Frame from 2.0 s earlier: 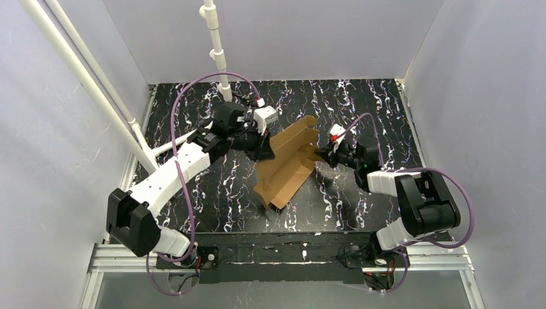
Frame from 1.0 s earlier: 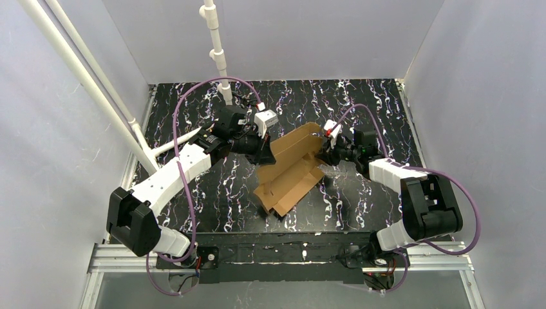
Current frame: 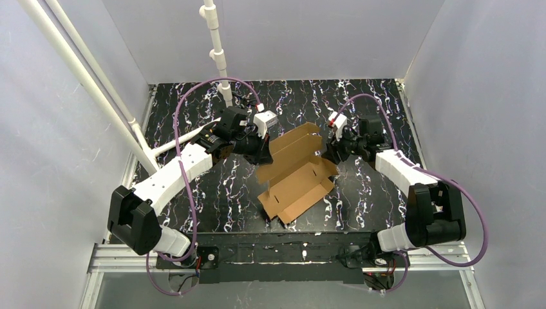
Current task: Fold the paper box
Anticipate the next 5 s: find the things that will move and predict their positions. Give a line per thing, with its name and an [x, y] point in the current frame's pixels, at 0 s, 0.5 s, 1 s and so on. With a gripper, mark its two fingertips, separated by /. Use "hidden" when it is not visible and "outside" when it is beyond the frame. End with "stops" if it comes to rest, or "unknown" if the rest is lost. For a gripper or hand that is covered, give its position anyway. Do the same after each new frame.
brown cardboard box: [294, 172] [295, 172] [286, 147] [284, 140] [285, 147] [284, 149] [283, 150] [282, 150] stops
robot's left gripper: [272, 160]/[273, 161] [272, 160]/[273, 161] [267, 136]/[268, 136] [271, 139]/[272, 140] [272, 147]/[273, 148] [271, 150]/[272, 150] [271, 151]/[272, 152] [271, 152]/[271, 153] [269, 154]/[270, 155] [268, 157]/[269, 158] [267, 158]/[268, 159]
robot's right gripper: [322, 155]/[328, 147] [325, 156]/[325, 156] [315, 122]/[315, 122] [313, 123]/[313, 123] [312, 132]/[312, 132] [309, 137]/[310, 136] [306, 143]/[308, 141] [304, 147]/[306, 143] [300, 151]/[303, 144] [302, 152]/[306, 144] [308, 150]/[312, 141]

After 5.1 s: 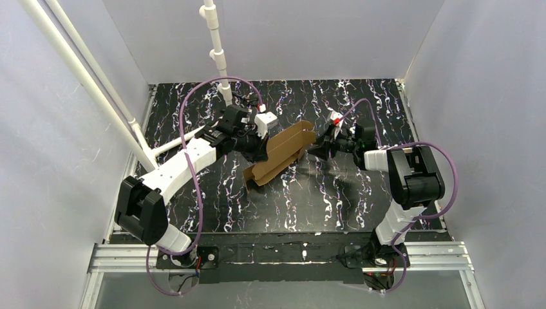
brown cardboard box: [280, 154] [280, 153] [278, 150] [280, 149] [279, 148] [278, 148] [278, 148] [277, 149] [277, 147] [284, 145] [295, 164]
robot's left gripper: [267, 158]/[268, 159] [267, 158]/[268, 158] [268, 155]/[269, 155] [268, 152]/[269, 152] [266, 151]/[267, 152] [264, 150]/[265, 151] [264, 151]/[265, 151] [264, 152]/[265, 153] [265, 152]/[265, 152] [256, 150]/[266, 151] [239, 165]/[254, 164]
robot's right gripper: [307, 150]/[311, 141] [305, 146]/[314, 133] [297, 144]/[306, 134] [289, 143]/[297, 133] [289, 144]/[294, 136] [291, 148]/[295, 139] [294, 144]/[298, 137] [289, 141]/[291, 137] [292, 139]/[292, 139] [309, 145]/[309, 145] [324, 163]/[328, 158]

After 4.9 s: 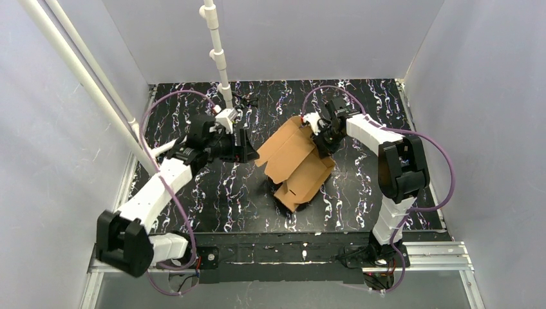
robot's left gripper: [243, 154]/[259, 155] [239, 182]/[252, 177] [244, 186]/[255, 178] [256, 182]/[271, 179] [244, 155]/[255, 149] [254, 146]/[261, 139] [268, 147]/[272, 144] [274, 154]/[274, 154] [269, 152]/[270, 152] [276, 155]/[277, 154] [286, 155]/[286, 155]
robot's right gripper: [321, 157]/[322, 156] [325, 167]/[330, 161] [328, 163]/[328, 163] [318, 155]/[318, 155] [316, 156]/[316, 156] [315, 156]/[315, 156] [315, 159]/[315, 159] [314, 161]/[317, 157] [336, 147]/[336, 147] [321, 161]/[321, 161] [317, 156]/[317, 156]

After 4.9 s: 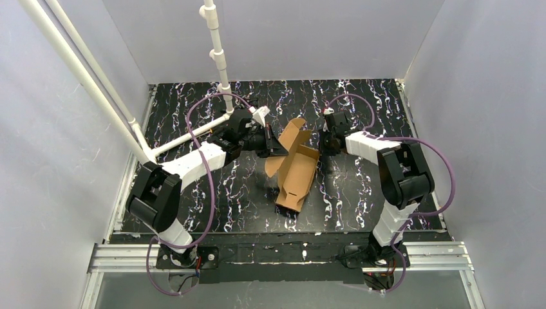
brown cardboard box: [293, 166] [294, 164] [295, 162] [291, 160] [291, 160] [291, 160] [292, 159] [293, 157] [293, 153] [290, 149] [290, 145]
robot's left gripper: [288, 153]/[289, 153] [283, 153]/[284, 152] [281, 152]/[282, 151] [284, 148]/[285, 147] [280, 144]/[281, 144] [282, 147]/[282, 147] [283, 145]/[283, 146] [284, 140]/[285, 140] [286, 135]/[287, 136] [275, 128]/[280, 127] [232, 134]/[250, 132]
robot's right gripper: [320, 154]/[320, 154] [336, 147]/[336, 147] [328, 152]/[328, 152] [325, 149]/[325, 149] [317, 134]/[330, 119] [309, 157]/[315, 145] [314, 151]/[314, 150] [314, 150]/[314, 150] [317, 147]/[317, 147] stops

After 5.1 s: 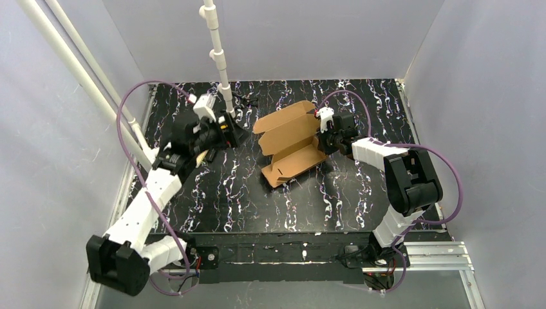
brown cardboard box: [290, 143] [288, 147] [288, 147] [288, 147] [288, 147] [287, 147] [287, 146] [286, 147] [283, 154] stops
robot's left gripper: [232, 135]/[250, 133] [242, 168]/[252, 163] [255, 166]/[262, 164] [261, 163]/[263, 163] [264, 166]/[265, 166] [273, 167]/[274, 167] [276, 162]/[276, 162] [271, 157]/[272, 157] [271, 187]/[272, 187] [289, 192]/[290, 192] [285, 184]/[286, 184]

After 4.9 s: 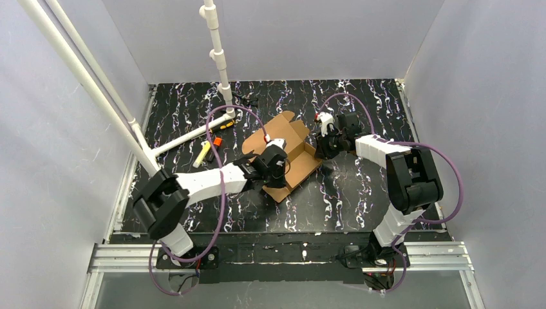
robot's left gripper: [284, 182]/[285, 182] [250, 188]/[269, 186] [246, 190]/[264, 180] [249, 185]/[266, 174] [253, 178]/[265, 171] [257, 174]/[258, 174] [254, 167]/[255, 167] stops

